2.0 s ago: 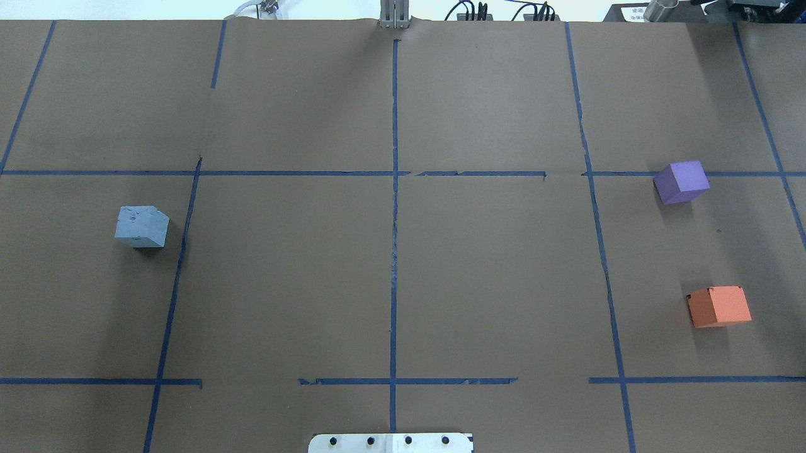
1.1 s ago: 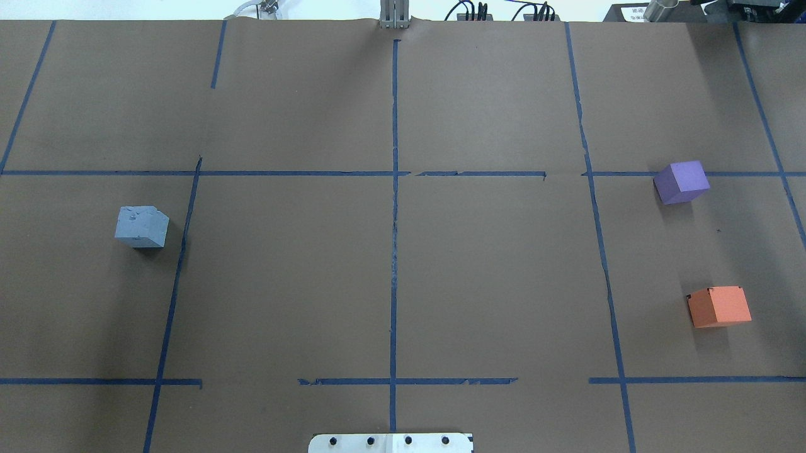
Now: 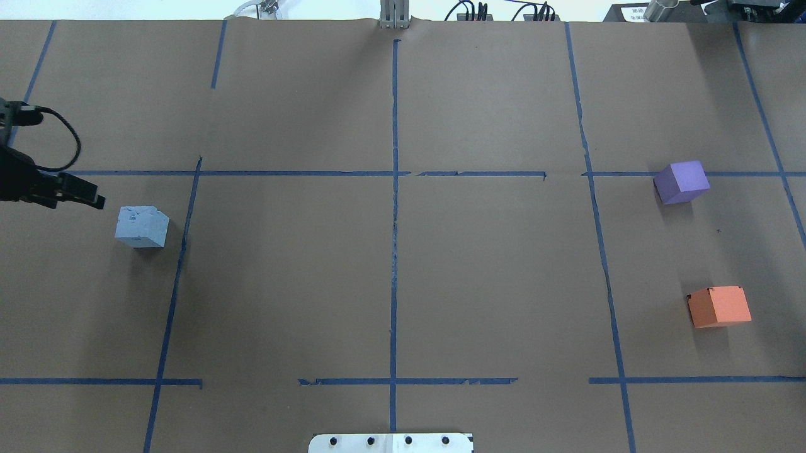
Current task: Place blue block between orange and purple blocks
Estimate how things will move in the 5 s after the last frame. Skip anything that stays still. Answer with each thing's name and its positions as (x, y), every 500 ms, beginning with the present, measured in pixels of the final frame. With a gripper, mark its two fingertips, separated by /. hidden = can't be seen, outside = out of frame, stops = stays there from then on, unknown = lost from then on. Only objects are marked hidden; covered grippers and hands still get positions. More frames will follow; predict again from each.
light blue block: (141, 226) (141, 226) (141, 226) (170, 220) (238, 203) (305, 215) (371, 237) (390, 243) stops
robot's left gripper: (51, 200)/(96, 202) (110, 216)/(155, 217) (124, 230)/(168, 234) (145, 226)/(174, 228) (240, 206)/(271, 207) (356, 237)/(386, 237) (371, 249)/(409, 248) (346, 217)/(395, 220) (216, 174)/(270, 185) (17, 131)/(69, 154) outside
robot's right gripper: outside outside outside outside outside outside outside outside outside (748, 159)/(799, 155) (573, 181)/(626, 181)

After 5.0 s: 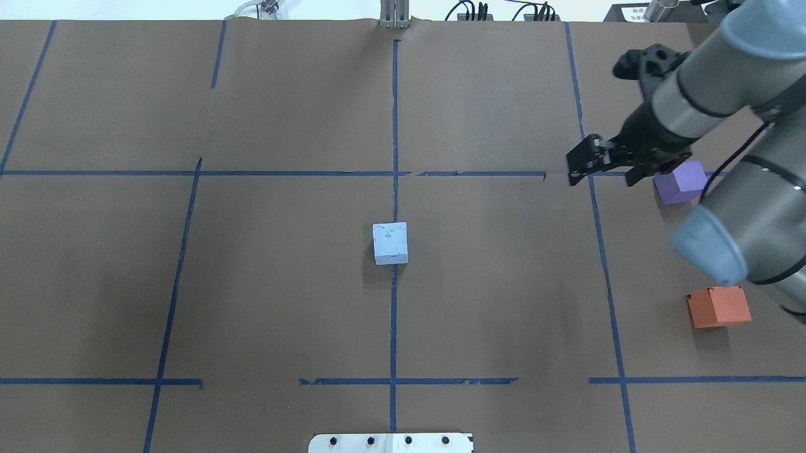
light blue block: (390, 243) (390, 243) (390, 243) (390, 243) (390, 243) (410, 230) (511, 196) (656, 205) (701, 223) (710, 233) (703, 243)
robot's right gripper: (573, 181)/(626, 181) (446, 223)/(500, 223) (367, 224)/(418, 224) (371, 240)/(419, 238) (372, 247)/(418, 245) (386, 233)/(416, 232) (493, 198)/(524, 195) (642, 203)/(673, 198) (696, 234)/(727, 230) (694, 235)/(724, 232) (691, 220)/(738, 215)

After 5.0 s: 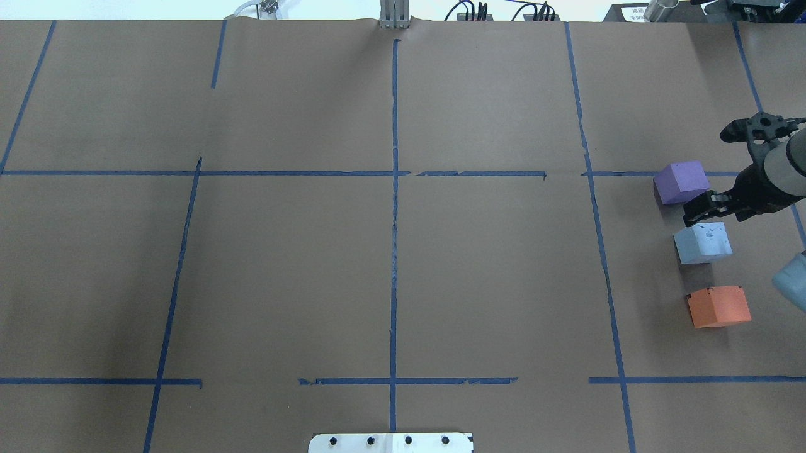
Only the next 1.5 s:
robot's right gripper: (691, 220)/(738, 215) outside outside outside

